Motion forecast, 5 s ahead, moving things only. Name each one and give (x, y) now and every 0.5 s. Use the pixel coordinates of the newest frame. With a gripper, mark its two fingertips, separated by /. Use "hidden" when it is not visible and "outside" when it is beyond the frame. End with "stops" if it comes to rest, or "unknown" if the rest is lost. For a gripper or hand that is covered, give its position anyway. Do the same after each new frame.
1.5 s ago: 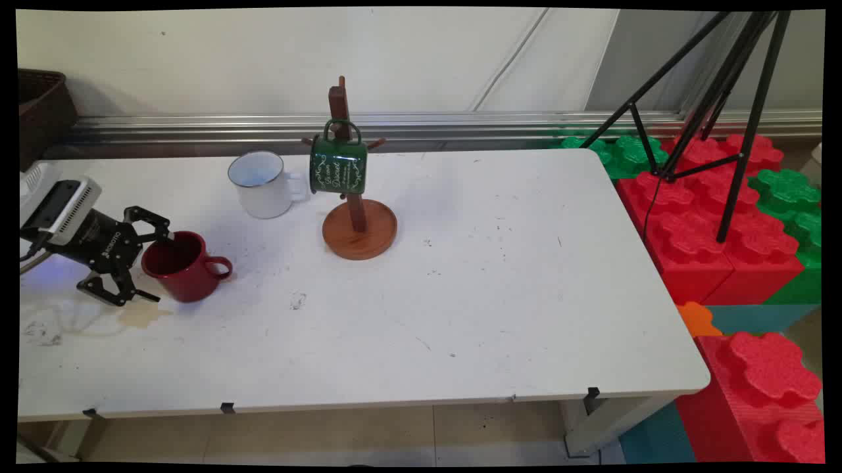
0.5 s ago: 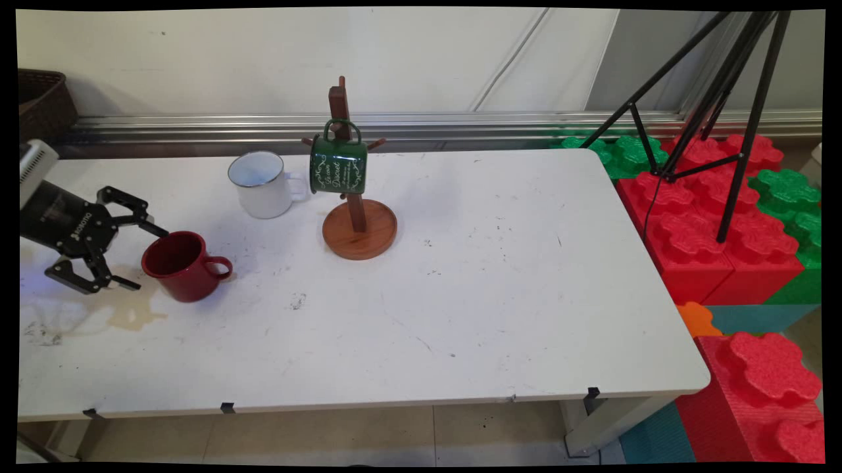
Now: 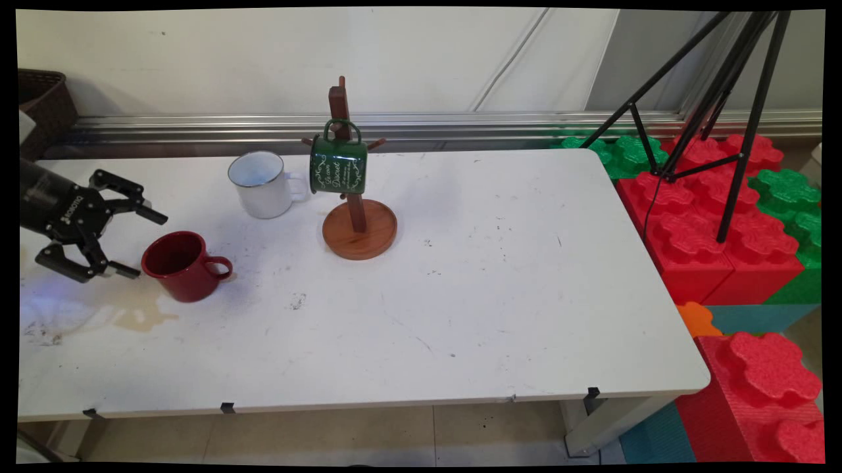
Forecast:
black two-finger robot gripper: (166, 221)/(138, 275) (180, 208)/(155, 261) (194, 196)/(171, 247) (209, 180)/(187, 229) (225, 166)/(205, 211) (249, 160)/(232, 202) (273, 163)/(259, 203) (297, 169)/(286, 207) (322, 173)/(314, 210) (338, 171)/(333, 208) (346, 168)/(342, 205)

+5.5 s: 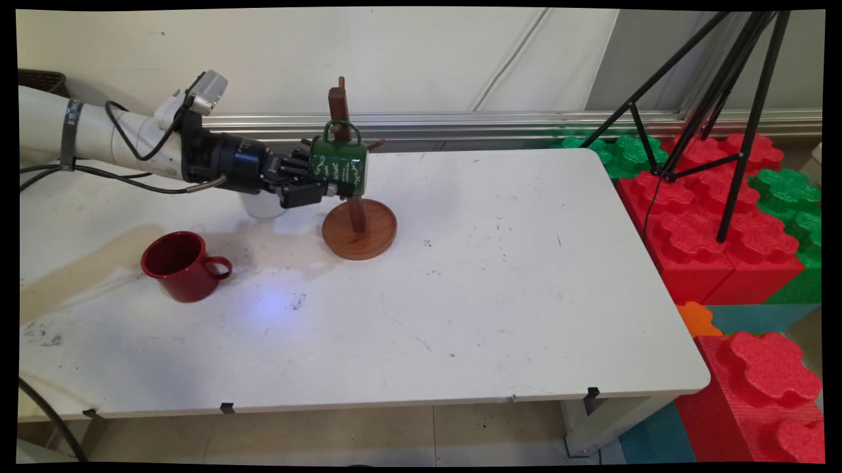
green patterned mug: (338, 166) (338, 166) (337, 161) (331, 163) (312, 171) (274, 170) (237, 165) (210, 162) (192, 164) (183, 170) (178, 179)
black two-finger robot gripper: (345, 183)/(353, 191) (345, 181)/(353, 189) (344, 178)/(351, 186) (337, 182)/(344, 190) (317, 194)/(322, 202) (280, 194)/(284, 202) (245, 190)/(247, 198) (218, 187)/(219, 194) (200, 188)/(199, 195) (189, 193)/(187, 200) (183, 201)/(180, 207)

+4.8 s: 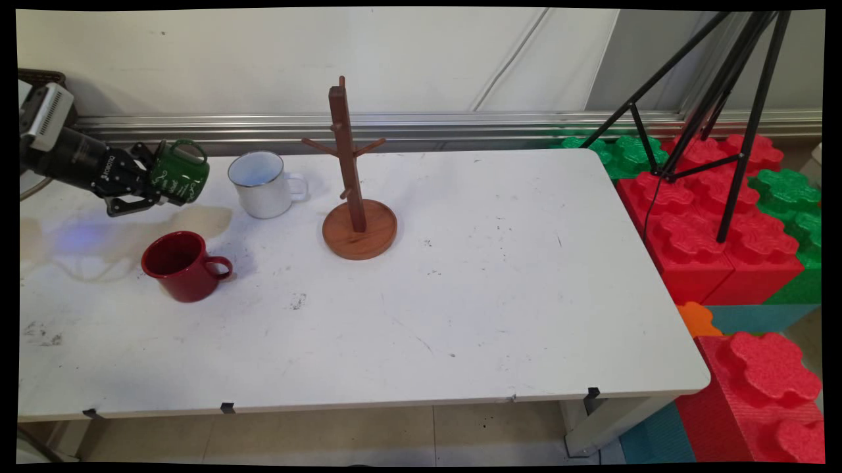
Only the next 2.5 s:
green patterned mug: (179, 173) (178, 187) (184, 198) (188, 205) (190, 212) (191, 217)
black two-finger robot gripper: (184, 196)/(182, 202) (180, 208)/(178, 215) (183, 218)/(181, 224) (186, 223)/(183, 230) (186, 225)/(180, 237) (187, 226)/(178, 243)

